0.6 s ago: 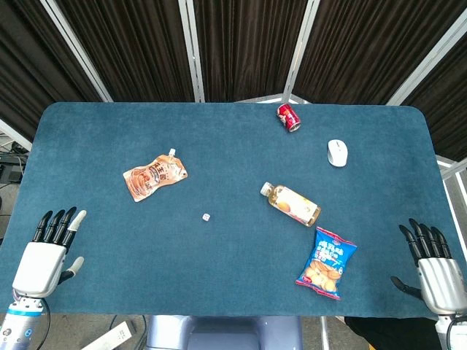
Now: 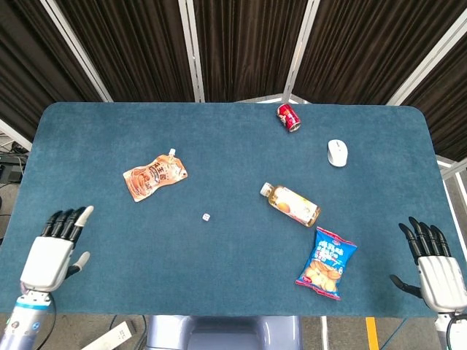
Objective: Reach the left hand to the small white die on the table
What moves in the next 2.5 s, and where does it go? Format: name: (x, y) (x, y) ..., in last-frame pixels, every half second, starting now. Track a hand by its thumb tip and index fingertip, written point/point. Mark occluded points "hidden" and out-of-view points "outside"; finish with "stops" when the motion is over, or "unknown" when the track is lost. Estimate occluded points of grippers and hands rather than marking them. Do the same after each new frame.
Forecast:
left robot hand: (88, 254)/(91, 208) (134, 241)/(150, 207) (174, 239)/(191, 211) (191, 239)/(207, 213) (188, 243)/(204, 217) (180, 246)/(197, 220)
right robot hand: (390, 276)/(400, 224) (393, 271)/(404, 219) (400, 269)/(414, 216) (404, 269)/(418, 217) (402, 270)/(416, 217) (398, 271)/(412, 219)

